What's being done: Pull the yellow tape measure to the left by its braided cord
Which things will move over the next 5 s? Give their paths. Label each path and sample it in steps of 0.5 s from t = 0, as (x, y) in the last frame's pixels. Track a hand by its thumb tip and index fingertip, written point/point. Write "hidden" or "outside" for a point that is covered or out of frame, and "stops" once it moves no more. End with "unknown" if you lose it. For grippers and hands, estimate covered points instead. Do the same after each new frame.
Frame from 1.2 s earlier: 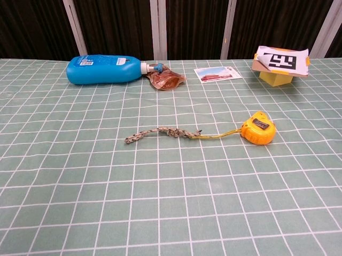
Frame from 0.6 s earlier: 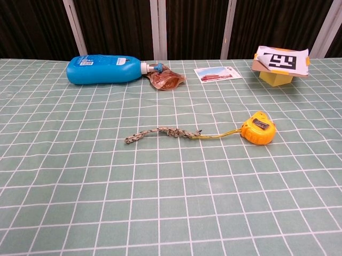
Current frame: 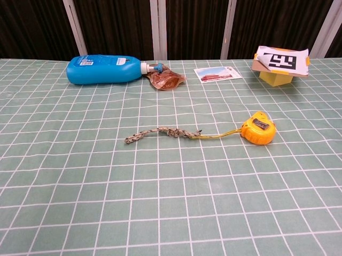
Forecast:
yellow tape measure: (258, 129) (258, 129) (258, 129) (258, 129) (258, 129) (258, 129) (258, 129) (258, 129) (248, 129) (214, 129) (154, 128)
braided cord: (164, 133) (164, 133) (164, 133) (164, 133) (164, 133) (164, 133) (164, 133) (164, 132) (151, 125) (113, 109) (55, 90)
five-fingered robot hand: outside (15, 120)/(38, 77) (82, 125)/(94, 100) (111, 139)/(116, 123) (122, 145)/(125, 135) (126, 146)/(128, 140) (126, 145)/(128, 140) (127, 142)/(128, 138) (111, 127)/(112, 123) (68, 98)/(70, 94) (41, 82)/(43, 78)

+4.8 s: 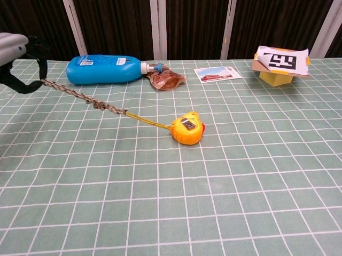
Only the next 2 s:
yellow tape measure: (187, 129) (115, 127) (54, 125) (42, 125) (42, 125)
braided cord: (86, 98) (20, 82) hidden hidden hidden

